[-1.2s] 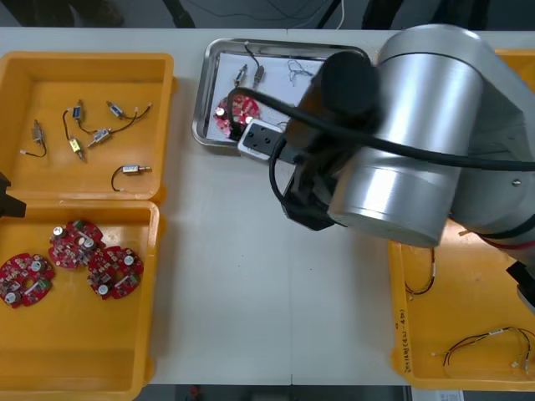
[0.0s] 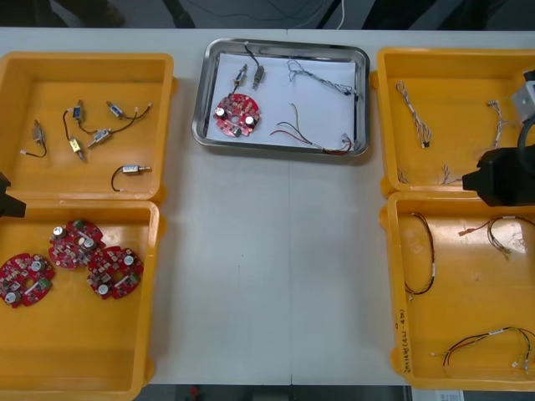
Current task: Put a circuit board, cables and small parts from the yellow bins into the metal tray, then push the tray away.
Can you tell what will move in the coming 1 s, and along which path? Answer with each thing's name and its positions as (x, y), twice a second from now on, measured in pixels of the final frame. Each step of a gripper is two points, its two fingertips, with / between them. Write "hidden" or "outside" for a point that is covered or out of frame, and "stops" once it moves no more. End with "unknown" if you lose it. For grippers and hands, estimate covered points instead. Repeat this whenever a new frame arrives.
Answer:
robot's right gripper: (466, 184)/(498, 183) (487, 212)/(520, 211) (504, 219)/outside

